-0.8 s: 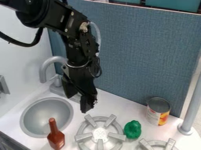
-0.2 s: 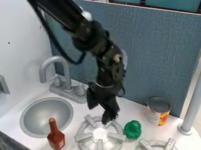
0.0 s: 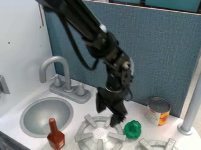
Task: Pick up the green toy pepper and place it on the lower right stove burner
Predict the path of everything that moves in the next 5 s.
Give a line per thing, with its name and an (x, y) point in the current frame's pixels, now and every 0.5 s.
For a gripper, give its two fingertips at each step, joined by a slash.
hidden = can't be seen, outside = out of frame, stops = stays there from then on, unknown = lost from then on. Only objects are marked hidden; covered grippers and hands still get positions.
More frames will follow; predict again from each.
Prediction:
green toy pepper: (133, 130) (133, 130) (134, 130) (134, 131) (132, 122) (147, 136) (157, 145) (161, 148) (163, 149) stops
black robot gripper: (99, 111)/(113, 126) (115, 118)/(128, 131) (125, 124)/(137, 137) (129, 127)/(137, 136) (123, 119)/(131, 127) (138, 131)/(145, 139) (148, 140)/(155, 147) (153, 146)/(160, 149) (155, 149)/(168, 149) (143, 131)/(158, 146) (136, 121)/(152, 144)

